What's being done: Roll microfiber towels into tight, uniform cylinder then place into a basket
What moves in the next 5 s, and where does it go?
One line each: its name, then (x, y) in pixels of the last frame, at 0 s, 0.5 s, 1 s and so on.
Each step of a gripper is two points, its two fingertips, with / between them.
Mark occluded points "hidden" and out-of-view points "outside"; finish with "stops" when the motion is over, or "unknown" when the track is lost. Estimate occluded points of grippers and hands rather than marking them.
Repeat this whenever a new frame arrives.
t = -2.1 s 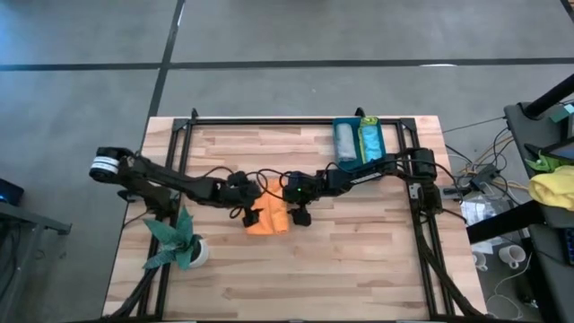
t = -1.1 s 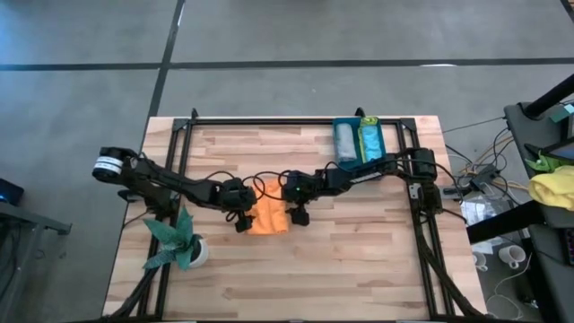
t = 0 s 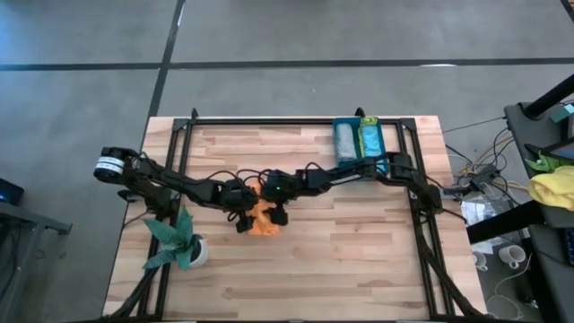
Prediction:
robot's left gripper: (250, 200)/(254, 218) (248, 195)/(256, 212) (264, 195)/(268, 214) (265, 203)/(269, 221) (264, 203)/(268, 221) (264, 199)/(267, 219) (259, 199)/(263, 217) (249, 198)/(254, 217) (241, 204)/(246, 222) stops
robot's right gripper: (263, 212)/(263, 198) (265, 209)/(266, 195) (266, 210)/(266, 196) (268, 208)/(268, 194) (272, 227)/(270, 213) (271, 226)/(269, 212) (278, 216)/(277, 203) (283, 215)/(281, 201) (278, 210)/(275, 196) (268, 210)/(265, 196) (259, 217)/(257, 204)

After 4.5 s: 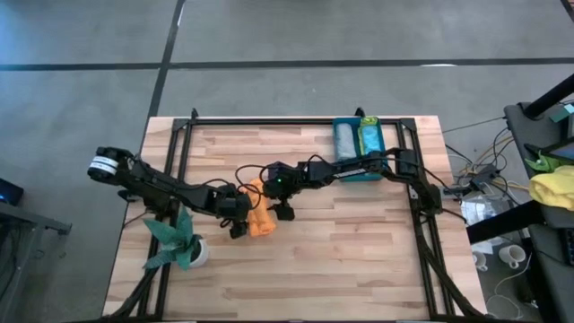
orange microfiber towel: (258, 207) (256, 210) (252, 210) (249, 211) stops
robot's left gripper: (243, 205)/(248, 223) (243, 206)/(247, 224) (242, 208)/(246, 226) (239, 203)/(244, 221) (253, 209)/(258, 228) (251, 214)/(255, 234) (248, 214)/(251, 234) (249, 215)/(251, 234) (242, 210)/(246, 230) (220, 190)/(221, 210) (220, 188)/(222, 209)
robot's right gripper: (268, 210)/(265, 196) (259, 217)/(257, 204) (246, 219)/(246, 206) (248, 219)/(248, 205) (249, 219)/(249, 206) (249, 215)/(249, 200) (249, 197)/(249, 183) (250, 183)/(253, 170) (257, 180)/(268, 169) (240, 202)/(256, 199) (229, 211)/(243, 208)

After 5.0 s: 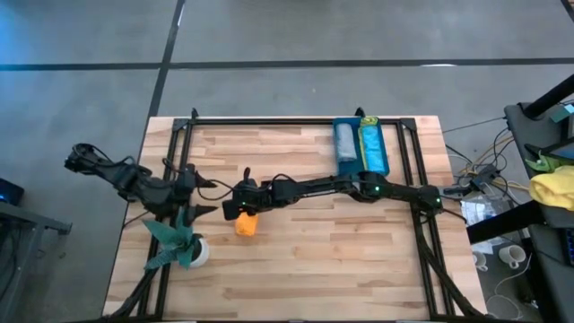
orange microfiber towel: (247, 208) (274, 207) (297, 208) (297, 208) (297, 208) (297, 208) (297, 208) (297, 208) (296, 209) (295, 210) (317, 190)
robot's right gripper: (229, 211)/(243, 208) (259, 216)/(274, 211) (278, 212)/(293, 207) (287, 205)/(303, 200) (286, 203)/(297, 199) (286, 206)/(301, 200) (285, 207)/(308, 200) (286, 202)/(308, 198) (284, 209)/(304, 206) (290, 210)/(299, 209) (305, 193)/(305, 193)

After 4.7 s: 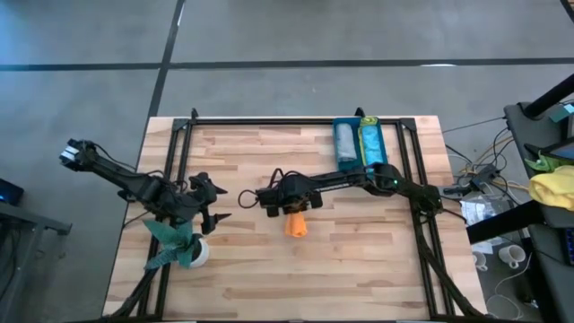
orange microfiber towel: (295, 210) (332, 176) (368, 142) (374, 141) (373, 145) stops
robot's left gripper: (227, 193)/(231, 213) (226, 189)/(230, 209) (231, 170)/(241, 186) (248, 154)/(260, 168) (254, 160)/(264, 175) stops
robot's right gripper: (293, 209)/(296, 208) (328, 167)/(328, 167) (377, 133)/(377, 133) (373, 141)/(374, 141) (368, 141)/(377, 140) (377, 135)/(384, 134) (377, 144)/(377, 144) (366, 146)/(366, 146) (369, 154)/(369, 154) (363, 153)/(363, 153) (373, 168)/(373, 168)

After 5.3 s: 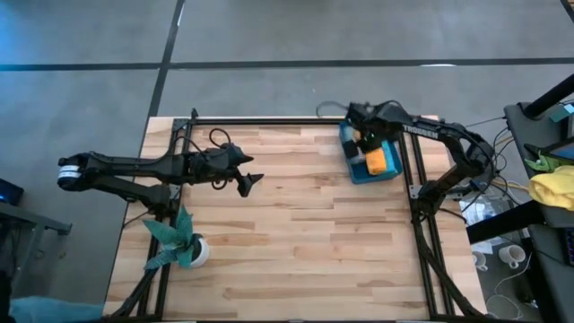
robot's left gripper: (253, 158)/(263, 174) (254, 157)/(264, 173) (256, 153)/(264, 171) (258, 150)/(267, 167) (261, 139)/(267, 153) (269, 135)/(273, 148) (278, 147)/(281, 158) (258, 151)/(259, 169) (237, 159)/(237, 175) (227, 170)/(225, 188) (229, 174)/(229, 194)
robot's right gripper: (365, 150)/(365, 150) (363, 132)/(363, 132) (367, 123)/(367, 123) (361, 136)/(361, 136) (381, 149)/(381, 148) (390, 186)/(390, 186) (384, 176)/(384, 176) (382, 180)/(382, 180) (377, 183)/(377, 183) (376, 192)/(376, 192) (361, 200)/(361, 200)

